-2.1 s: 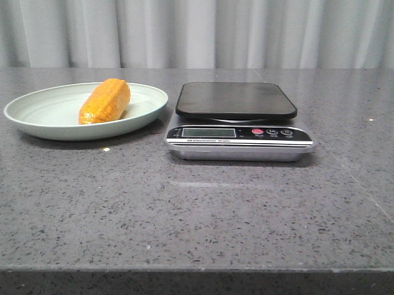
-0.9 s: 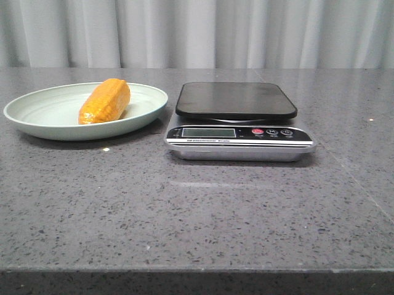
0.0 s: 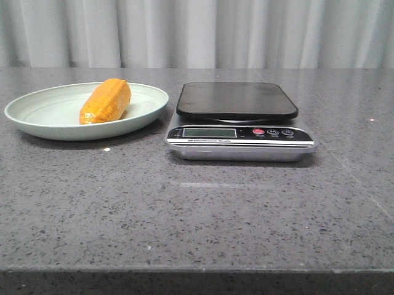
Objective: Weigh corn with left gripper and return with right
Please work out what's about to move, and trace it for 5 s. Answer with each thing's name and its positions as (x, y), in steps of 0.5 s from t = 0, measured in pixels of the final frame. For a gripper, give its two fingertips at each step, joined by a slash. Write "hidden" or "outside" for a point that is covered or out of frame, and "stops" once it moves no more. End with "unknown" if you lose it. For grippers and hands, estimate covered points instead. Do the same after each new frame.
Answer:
orange corn cob: (105, 102) (105, 102) (105, 102) (105, 102) (104, 103) (128, 64) (211, 67) (226, 84) stops
left gripper: outside outside outside (36, 35)/(104, 33) (70, 102)/(129, 100) (111, 67)/(157, 74) (195, 71)/(240, 76) (203, 68)/(255, 70) (200, 49)/(258, 49) outside outside

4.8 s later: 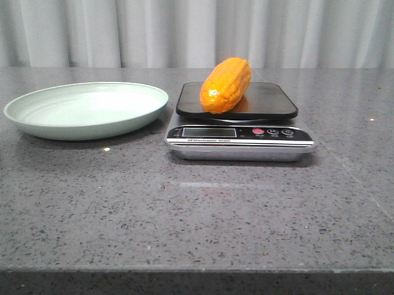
orange corn cob: (226, 85) (226, 85) (226, 85) (226, 85) (226, 85) (226, 85) (226, 85) (226, 85) (219, 78) (174, 42) (120, 78)
right gripper: outside outside outside outside outside outside outside (196, 37)/(262, 44) (187, 83)/(246, 83) (146, 49)/(196, 55) (93, 84)/(142, 89)

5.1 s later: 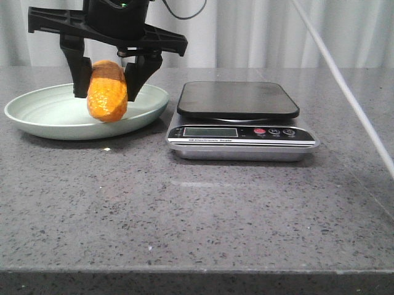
orange corn cob: (107, 91) (98, 102) (92, 103) stops
right gripper: (81, 97)/(130, 101) (78, 66)/(142, 74) outside outside outside outside outside outside outside outside outside

